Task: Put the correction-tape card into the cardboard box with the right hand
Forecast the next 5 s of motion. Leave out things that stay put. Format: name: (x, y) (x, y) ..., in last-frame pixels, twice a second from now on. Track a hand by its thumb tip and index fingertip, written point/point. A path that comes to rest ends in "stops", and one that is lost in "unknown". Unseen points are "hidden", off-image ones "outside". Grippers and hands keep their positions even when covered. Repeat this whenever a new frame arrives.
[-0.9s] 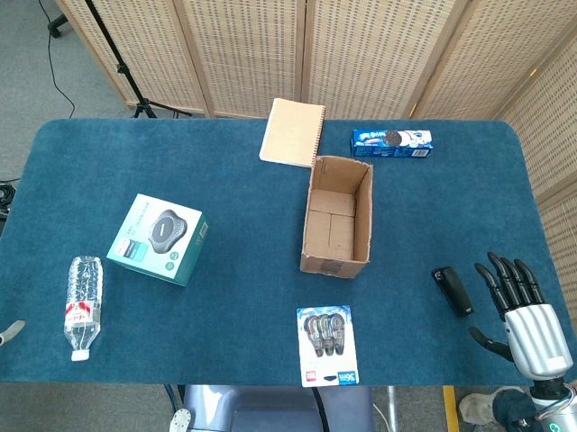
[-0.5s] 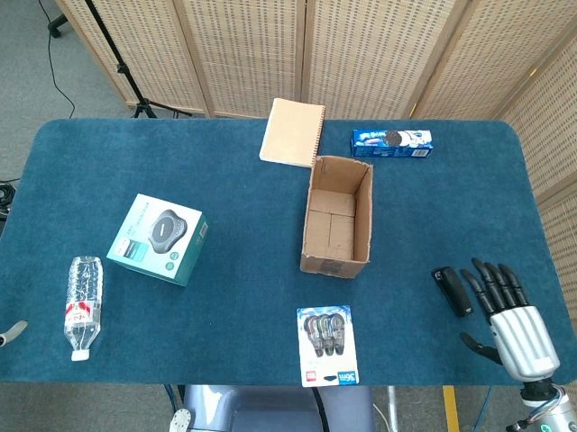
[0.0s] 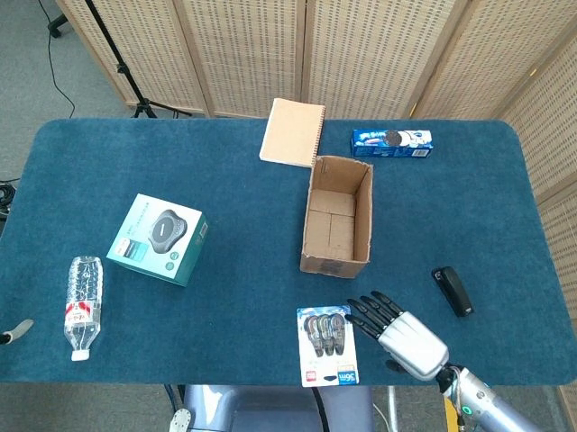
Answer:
correction-tape card: (327, 346) (327, 346) (327, 345) (333, 340) (362, 328) (443, 304) (442, 244) (371, 192) (333, 190) (326, 197) (343, 221)
left hand: (32, 321)/(0, 249) (31, 320)/(0, 248) (30, 318)/(0, 247) (32, 318)/(0, 246) (32, 319)/(0, 246) (37, 319)/(7, 245) (38, 318)/(8, 244) (42, 318)/(12, 244) (47, 317)/(22, 245) stops
right hand: (388, 364)/(346, 317) (362, 361)/(319, 317) (342, 359)/(301, 319) (339, 352)/(307, 320) (370, 341)/(337, 307) (448, 320)/(421, 278) (446, 263)/(433, 212) (373, 208)/(373, 151) (337, 201)/(335, 153) (330, 207)/(326, 160) (342, 212)/(338, 149)

